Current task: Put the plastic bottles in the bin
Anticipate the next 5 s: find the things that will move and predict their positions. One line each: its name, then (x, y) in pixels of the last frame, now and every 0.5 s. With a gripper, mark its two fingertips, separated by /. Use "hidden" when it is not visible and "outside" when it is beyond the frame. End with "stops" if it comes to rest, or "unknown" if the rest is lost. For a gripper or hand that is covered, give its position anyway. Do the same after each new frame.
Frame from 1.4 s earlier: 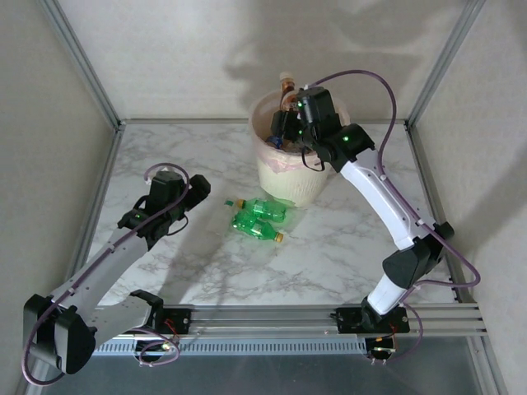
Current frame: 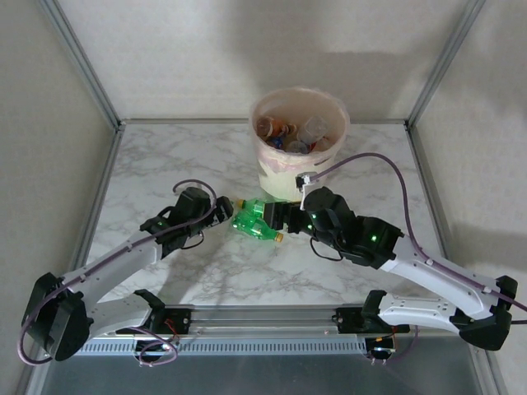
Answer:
clear bottle with green cap: (221, 221) (221, 221) (221, 221) (221, 221) (219, 218) (216, 212) (211, 204) (207, 196) (232, 146) (271, 112) (283, 111)
robot's left gripper: (200, 216)/(226, 205) (203, 223)/(230, 216) (204, 222)/(231, 217) (197, 222)/(221, 215) (193, 212)/(220, 203) (199, 215)/(221, 208) (201, 213)/(218, 208) (195, 188)/(212, 181) (207, 118)/(224, 109) (269, 103)/(286, 96) (277, 104)/(296, 97)
robot's right gripper: (267, 207)/(291, 204) (268, 205)/(292, 204) (270, 206)/(294, 206) (273, 207)/(297, 207) (273, 208)/(297, 209) (274, 208)/(299, 209) (277, 208)/(301, 209) (282, 211)/(306, 212) (287, 223)/(310, 224) (282, 229)/(305, 229) (283, 230)/(305, 231)

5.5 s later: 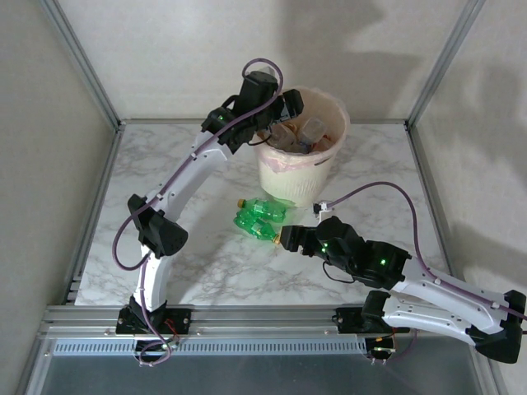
green bottle with yellow cap: (257, 227) (257, 227) (257, 227) (253, 228) (248, 229) (240, 230) (231, 233) (224, 232) (226, 216) (248, 170) (296, 106)
robot's left gripper: (274, 108)/(297, 101) (217, 119)/(246, 106) (185, 173)/(209, 158) (187, 187)/(207, 174) (186, 188)/(206, 175) (187, 189)/(206, 176) (182, 191)/(201, 177) (182, 191)/(201, 177) (182, 191)/(200, 178) (186, 193)/(205, 179) (213, 203)/(233, 193)
robot's right gripper: (283, 231)/(305, 231) (270, 238)/(296, 235) (258, 246)/(284, 239) (245, 235)/(269, 225) (241, 236)/(262, 224) (238, 236)/(256, 226) (228, 242)/(243, 234) (215, 239)/(231, 230) (216, 223)/(234, 215) (231, 174)/(252, 170) (286, 96)/(305, 102)

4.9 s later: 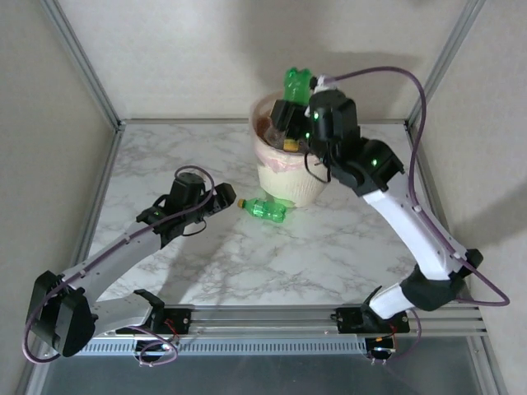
green bottle with yellow cap: (295, 107) (302, 103) (301, 118) (299, 130) stops
green bottle with yellow cap: (263, 209) (263, 209) (263, 209) (263, 209) (263, 209) (264, 211) (263, 216) (257, 214) (257, 194) (270, 154) (283, 114)
robot's left gripper: (211, 202)/(231, 192) (213, 202)/(233, 192) (214, 204)/(233, 192) (222, 213)/(237, 196) (238, 214)/(248, 197) (241, 208)/(250, 193) (245, 207)/(252, 198) (242, 200)/(248, 194) (228, 188)/(234, 183) (227, 144)/(233, 138) (260, 85)/(267, 78)
robot's right gripper: (279, 106)/(299, 111) (292, 102)/(310, 107) (290, 98)/(314, 104) (296, 121)/(319, 126) (286, 174)/(308, 174) (296, 186)/(317, 188) (300, 187)/(320, 189) (301, 198)/(321, 201) (309, 194)/(330, 198) (328, 195)/(351, 204) (332, 206)/(353, 216)

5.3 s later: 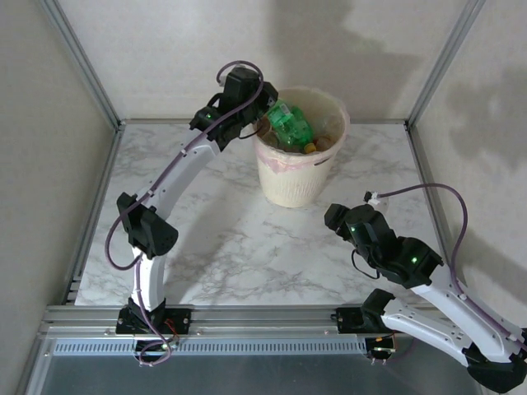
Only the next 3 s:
green bottle with yellow cap: (282, 119) (291, 133) stops
robot's left gripper: (265, 98)/(272, 92) (265, 106)/(283, 93) (201, 128)/(229, 115) (149, 197)/(179, 185) (125, 207)/(152, 191) (142, 188)/(170, 179) (135, 199)/(163, 187)
robot's right gripper: (333, 210)/(353, 220) (331, 209)/(352, 219) (338, 201)/(365, 216) (352, 217)/(378, 233) (386, 213)/(411, 232) (367, 180)/(396, 188) (354, 191)/(382, 195)

